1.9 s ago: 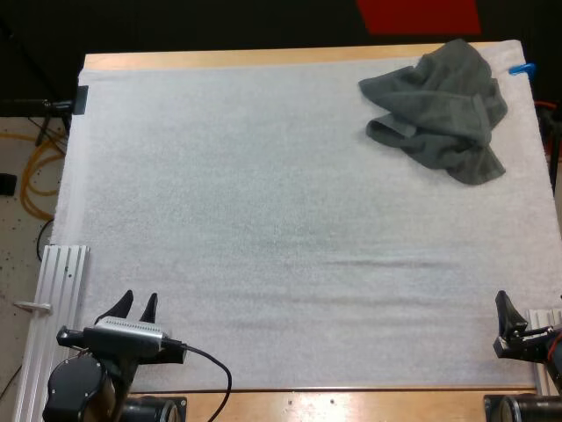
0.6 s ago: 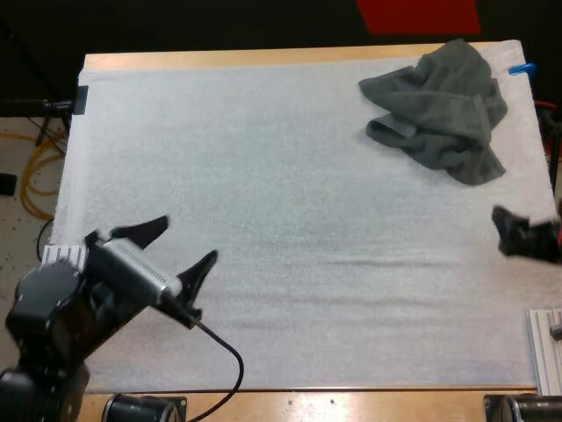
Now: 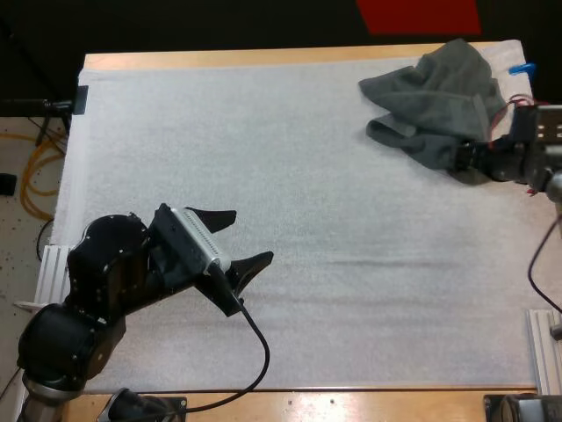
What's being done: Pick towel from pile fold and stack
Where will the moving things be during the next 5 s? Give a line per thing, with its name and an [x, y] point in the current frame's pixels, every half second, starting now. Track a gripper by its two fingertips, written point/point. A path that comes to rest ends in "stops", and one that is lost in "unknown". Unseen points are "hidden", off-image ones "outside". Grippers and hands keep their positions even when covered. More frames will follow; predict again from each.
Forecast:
dark gray towel: [438, 134] [438, 134] [472, 104] [461, 112] [394, 160] [310, 207] [339, 246] [342, 250] stops
robot's left gripper: [237, 221]/[270, 255] [241, 221]/[273, 252] [242, 222]/[273, 252] [246, 229]/[275, 262] [221, 266]/[251, 301] [215, 271]/[247, 304] [215, 273]/[246, 306] [214, 273]/[246, 304] [218, 282]/[250, 309] stops
robot's right gripper: [458, 158]/[507, 154] [457, 161]/[490, 165] [479, 115]/[483, 115] [523, 53]/[527, 51] [447, 159]/[451, 158] [338, 178]/[341, 176] [400, 268]/[426, 250] [370, 247]/[415, 212] [334, 203]/[371, 173] [318, 173]/[341, 150] [321, 192]/[341, 170]

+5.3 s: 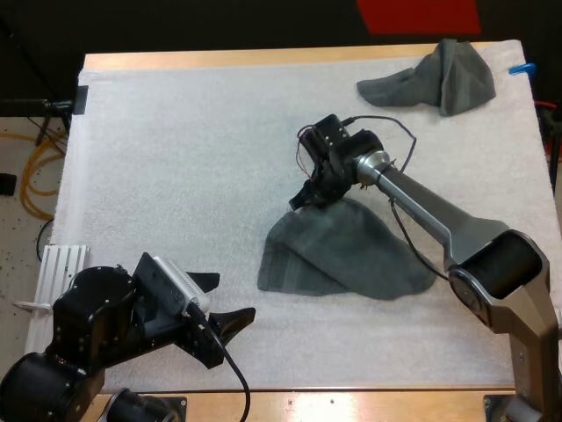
dark gray towel: [342, 250] [350, 245] [377, 231] [378, 231] [378, 231] [378, 231] [379, 215] [348, 182] [329, 235] [321, 279] [315, 265]
robot's left gripper: [219, 284]/[251, 311] [219, 283]/[251, 312] [229, 259]/[262, 287] [268, 182]/[303, 198] [291, 180]/[324, 188] [307, 208]/[333, 219] [313, 211]/[314, 211] [287, 150]/[288, 150] [263, 215]/[264, 215] [255, 248]/[256, 249] [258, 184]/[259, 184]
robot's right gripper: [316, 194]/[327, 182] [353, 173]/[354, 171] [423, 162]/[424, 161] [422, 164]/[423, 163] [422, 164]/[423, 163] [421, 164]/[423, 164] [420, 155]/[421, 154] [404, 108]/[406, 107] [385, 178]/[387, 176] [386, 247]/[388, 245] [375, 177]/[377, 176]

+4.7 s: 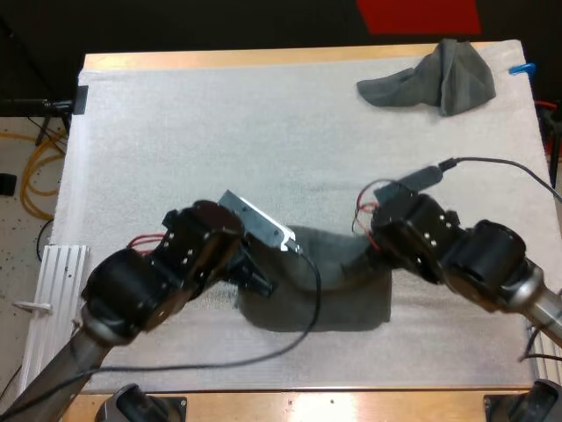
dark gray towel: [314, 278] [315, 256] [315, 235] [312, 236] [311, 236] [311, 236] [311, 236] [311, 236] [314, 239] [320, 243] [321, 243]
robot's left gripper: [251, 235]/[252, 235] [257, 161]/[258, 161] [254, 154]/[258, 156] [235, 128]/[264, 141] [201, 172]/[235, 184] [190, 272]/[220, 279] [198, 289]/[227, 295] [201, 287]/[230, 294] [220, 274]/[247, 281] [245, 283]/[270, 284] [262, 296]/[285, 294]
robot's right gripper: [375, 225]/[377, 224] [376, 166]/[377, 165] [370, 162]/[372, 161] [361, 156]/[403, 131] [411, 187]/[454, 168] [433, 289]/[471, 279] [380, 294]/[408, 297] [363, 288]/[385, 292] [383, 295]/[385, 295] [399, 295]/[401, 295] [400, 295]/[401, 295]

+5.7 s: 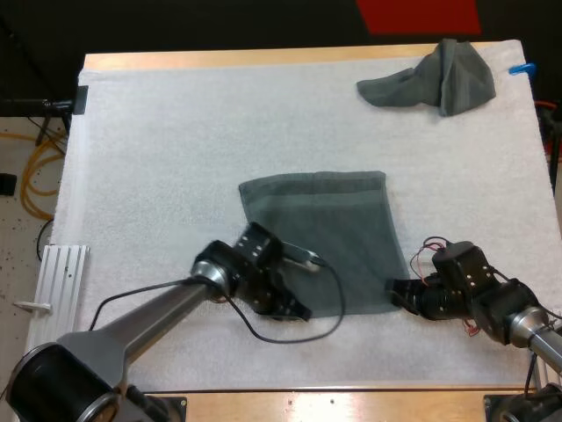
robot's left gripper: [297, 307]/[306, 309] [297, 327]/[298, 328] [298, 304]/[299, 304] [286, 241]/[286, 240] [278, 225]/[285, 224] [272, 212]/[285, 214] [228, 216]/[256, 231] [199, 267]/[230, 282] stops
robot's right gripper: [400, 295]/[401, 295] [401, 299]/[402, 299] [393, 286]/[394, 286] [375, 243]/[376, 244] [373, 222]/[383, 226] [357, 193]/[386, 190] [371, 198]/[410, 183] [413, 230]/[458, 220] [422, 207]/[457, 208] [397, 216]/[425, 217] [365, 227]/[391, 226]

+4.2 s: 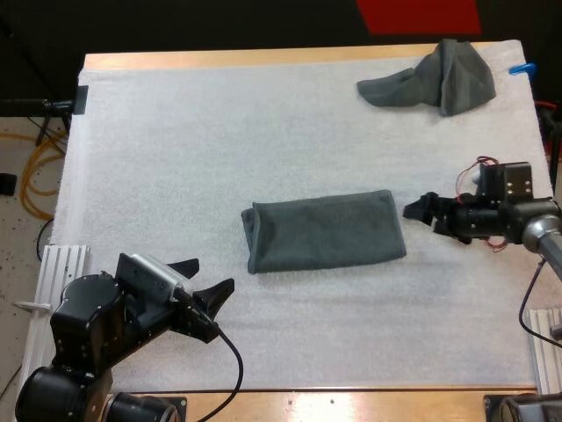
dark gray towel: [323, 232] [323, 232] [322, 233] [368, 232] [373, 234] [366, 235] stops
robot's right gripper: [410, 214]/[441, 217] [383, 223]/[410, 223] [374, 233]/[389, 232] [425, 231]/[426, 230] [437, 217]/[438, 217] [364, 236]/[365, 236] [340, 236]/[368, 227] [307, 251]/[334, 235] [300, 262]/[325, 247] [340, 230]/[376, 198] [446, 295]/[495, 261]

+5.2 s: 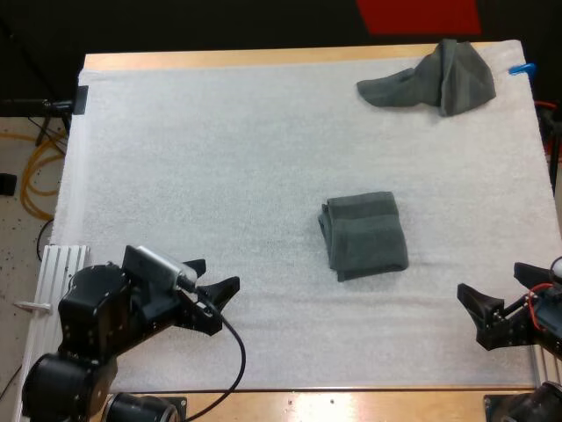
dark gray towel: [364, 236] [364, 236] [364, 236] [365, 236] [365, 236] [365, 236] [332, 232] [247, 227] [170, 224] [140, 229] [137, 231]
robot's left gripper: [207, 267]/[236, 279] [254, 228]/[286, 225] [302, 239]/[336, 228] [313, 242]/[346, 228] [339, 250]/[375, 240] [352, 250]/[372, 245] [354, 244]/[356, 244] [231, 228]/[233, 228] [142, 221]/[144, 221] [107, 225]/[128, 223] [82, 185]/[111, 181]
robot's right gripper: [457, 292]/[510, 259] [453, 285]/[505, 252] [453, 285]/[506, 252] [456, 282]/[509, 250] [456, 276]/[511, 245] [456, 276]/[511, 245] [456, 276]/[511, 245] [442, 290]/[491, 253] [439, 288]/[486, 252] stops

